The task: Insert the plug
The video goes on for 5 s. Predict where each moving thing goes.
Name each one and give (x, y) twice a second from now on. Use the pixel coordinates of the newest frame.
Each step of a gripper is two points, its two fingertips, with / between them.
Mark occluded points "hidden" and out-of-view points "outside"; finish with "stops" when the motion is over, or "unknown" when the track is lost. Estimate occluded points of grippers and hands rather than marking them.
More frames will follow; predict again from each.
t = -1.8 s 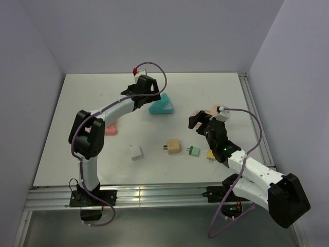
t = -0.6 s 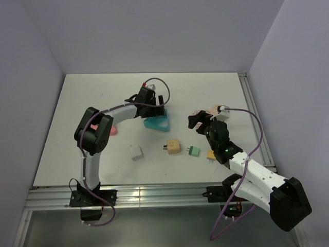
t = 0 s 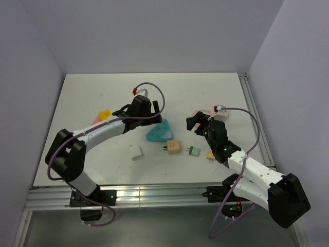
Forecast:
white plug adapter: (136, 152) (136, 152) (136, 152) (136, 152) (136, 152) (136, 152) (138, 152) (142, 143) (144, 136) (148, 131) (153, 126)
robot's left gripper: (145, 121)/(161, 118) (134, 127)/(150, 124) (125, 141)/(141, 136) (124, 149)/(141, 144) (126, 151)/(142, 146) (129, 152)/(143, 148) (133, 151)/(143, 148) (141, 141)/(150, 139) (140, 134)/(148, 130) (145, 128)/(152, 124) (150, 123)/(157, 119)
robot's right gripper: (188, 118)/(201, 122) (186, 120)/(199, 124) (182, 122)/(195, 124) (181, 122)/(194, 123) (181, 122)/(195, 123) (181, 121)/(194, 123) (179, 122)/(192, 123) (168, 127)/(179, 124) (166, 130)/(176, 126) (164, 132)/(174, 127) (161, 132)/(171, 127)

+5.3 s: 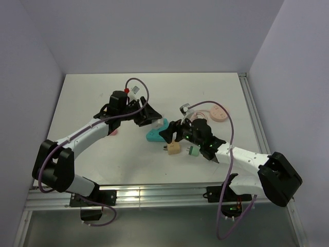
white plug adapter: (157, 123) (161, 123) hidden hidden hidden (169, 121) (172, 119) (181, 132) hidden hidden (165, 143)
robot's left gripper: (156, 121)/(161, 116) (163, 127)/(168, 122) (163, 126)/(168, 120) (162, 126)/(166, 121) (156, 127)/(164, 120) (142, 121)/(153, 118) (146, 124)/(160, 131) (141, 115)/(158, 119) (145, 113)/(161, 115) (144, 114)/(159, 114) (137, 115)/(152, 113)
robot's right gripper: (159, 132)/(169, 127) (159, 128)/(170, 124) (160, 127)/(169, 124) (161, 128)/(166, 127) (162, 129)/(167, 128) (165, 117)/(171, 118) (170, 116)/(175, 119) (177, 125)/(183, 128) (181, 132)/(187, 134) (174, 137)/(180, 138) (162, 149)/(168, 148)

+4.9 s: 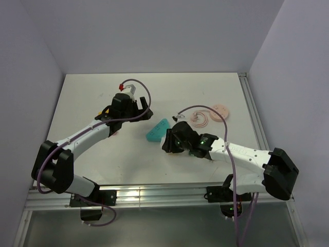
teal triangular power strip: (160, 132) (160, 132) (160, 132) (161, 131) (161, 129) (161, 128) (161, 128) (161, 127) (161, 126) (160, 124) (158, 122)
tan cube adapter: (173, 147) hidden hidden hidden (191, 140) stops
robot's left gripper: (137, 115)/(152, 113) (140, 114)/(154, 113) (142, 115)/(156, 114) (151, 113)/(164, 111) (145, 112)/(158, 109) (148, 106)/(161, 104) (154, 116)/(167, 113) (152, 132)/(164, 130) (143, 141)/(155, 138) (138, 144)/(150, 141) (133, 137)/(146, 132)
robot's right gripper: (163, 147)/(169, 147) (167, 152)/(173, 151) (177, 147)/(183, 148) (170, 150)/(176, 150) (169, 143)/(175, 143) (171, 139)/(177, 139) (170, 136)/(176, 136) (171, 135)/(176, 136) (170, 136)/(176, 136) (168, 134)/(173, 134) (167, 130)/(173, 130)

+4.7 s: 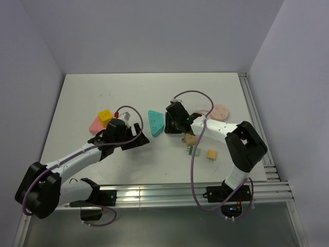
teal triangular power strip: (157, 122) (158, 122) (158, 122) (158, 122) (160, 124) (160, 127) (161, 130) (158, 136) (153, 142) stops
robot's left gripper: (136, 144)/(148, 141) (139, 121)/(152, 116) (150, 105)/(161, 102) (156, 102)/(167, 99) (154, 111)/(165, 107) (153, 113)/(163, 109) (152, 121)/(163, 118) (149, 132)/(160, 128) (140, 139)/(152, 134) (137, 137)/(149, 133) (135, 136)/(147, 132)
robot's right gripper: (166, 130)/(171, 130) (168, 130)/(174, 130) (168, 131)/(174, 131) (171, 130)/(176, 131) (172, 129)/(177, 130) (173, 129)/(179, 129) (173, 129)/(178, 129) (168, 129)/(174, 129) (161, 133)/(167, 132) (167, 131)/(172, 130) (172, 137)/(178, 136)

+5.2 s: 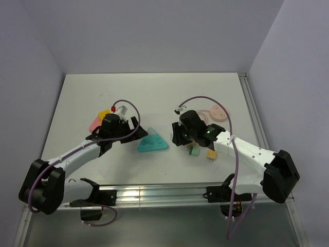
white plug adapter: (174, 136) (171, 139) (168, 140) hidden hidden hidden hidden (169, 146) hidden hidden (168, 169)
robot's left gripper: (135, 137)/(147, 133) (137, 137)/(148, 133) (142, 139)/(153, 136) (144, 144)/(154, 141) (144, 144)/(155, 142) (144, 140)/(157, 137) (142, 137)/(155, 133) (140, 138)/(154, 133) stops
robot's right gripper: (173, 141)/(178, 139) (169, 149)/(174, 147) (162, 143)/(167, 141) (164, 143)/(170, 141) (170, 146)/(175, 144) (169, 146)/(175, 144) (171, 146)/(177, 143) (166, 158)/(171, 156) (162, 160)/(168, 158) (163, 164)/(169, 161) (162, 165)/(169, 162)

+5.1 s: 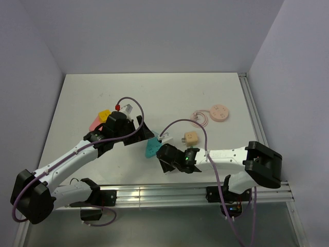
robot's left gripper: (140, 139)/(153, 135) (140, 139)/(153, 135) (139, 139)/(153, 135) (136, 145)/(150, 140) (137, 143)/(151, 139) (138, 142)/(152, 138) (138, 142)/(152, 138) (138, 142)/(152, 139) (148, 143)/(160, 139) (157, 146)/(168, 142) (153, 142)/(162, 137)
robot's right gripper: (162, 166)/(169, 162) (163, 163)/(168, 161) (164, 160)/(170, 157) (170, 158)/(176, 155) (162, 167)/(174, 160) (165, 165)/(181, 159) (165, 163)/(180, 159) (168, 164)/(178, 161) (164, 165)/(174, 160) (162, 160)/(172, 154) (163, 158)/(173, 153)

